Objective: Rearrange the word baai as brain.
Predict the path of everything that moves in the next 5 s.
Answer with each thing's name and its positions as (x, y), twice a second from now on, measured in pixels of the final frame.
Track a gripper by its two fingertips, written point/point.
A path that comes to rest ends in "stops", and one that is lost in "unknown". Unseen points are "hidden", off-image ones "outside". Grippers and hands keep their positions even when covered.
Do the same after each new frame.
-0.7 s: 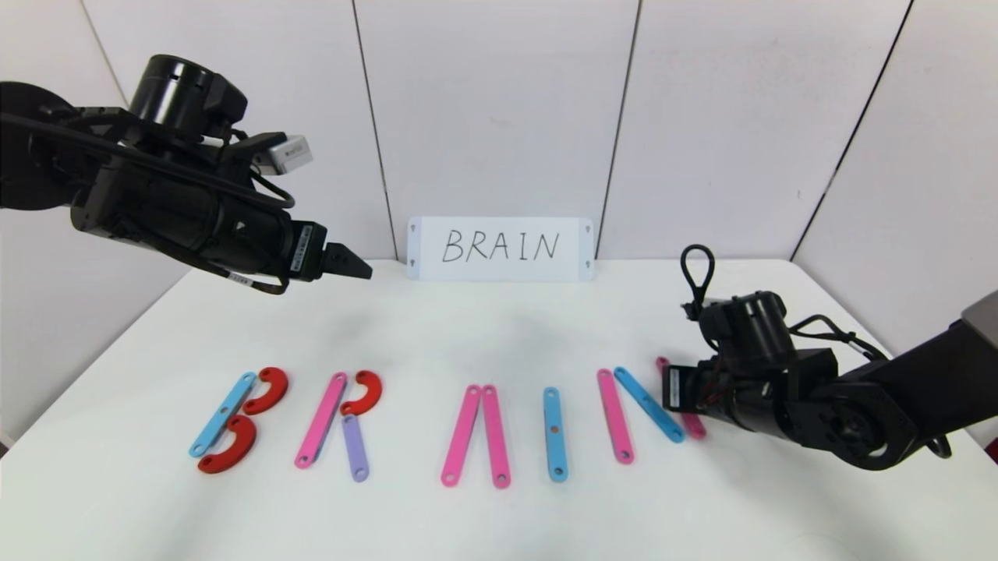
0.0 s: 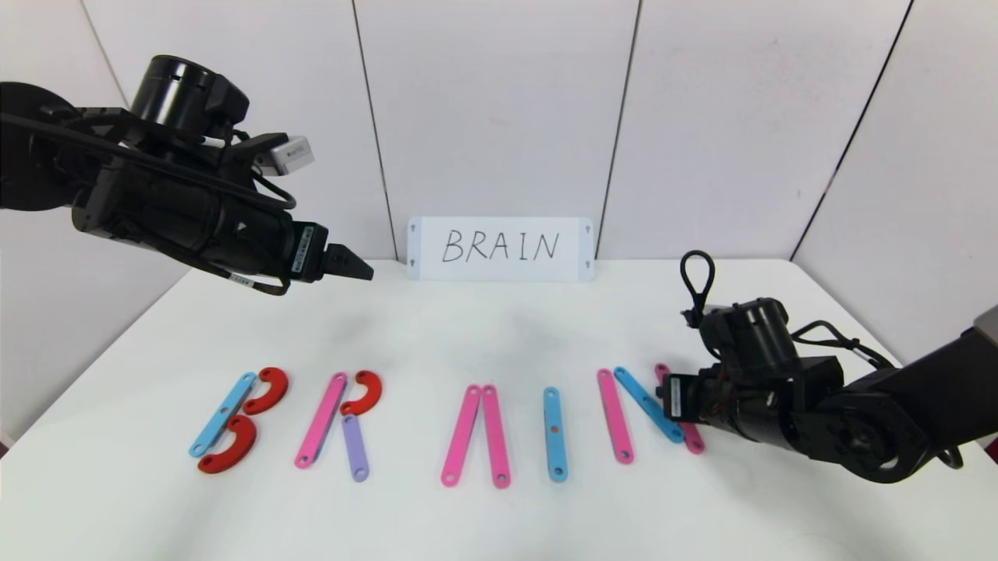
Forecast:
robot's left gripper: (298, 265)/(364, 273) (298, 265)/(365, 273) (298, 267)/(365, 275) (266, 288)/(338, 302) (171, 349)/(252, 380) (55, 445)/(143, 503) outside/(57, 528) outside outside outside outside
robot's right gripper: (666, 390)/(693, 392) (651, 371)/(718, 376) (653, 337)/(721, 338) (686, 316)/(761, 317) (790, 349)/(876, 347) (946, 454)/outside outside outside outside outside outside

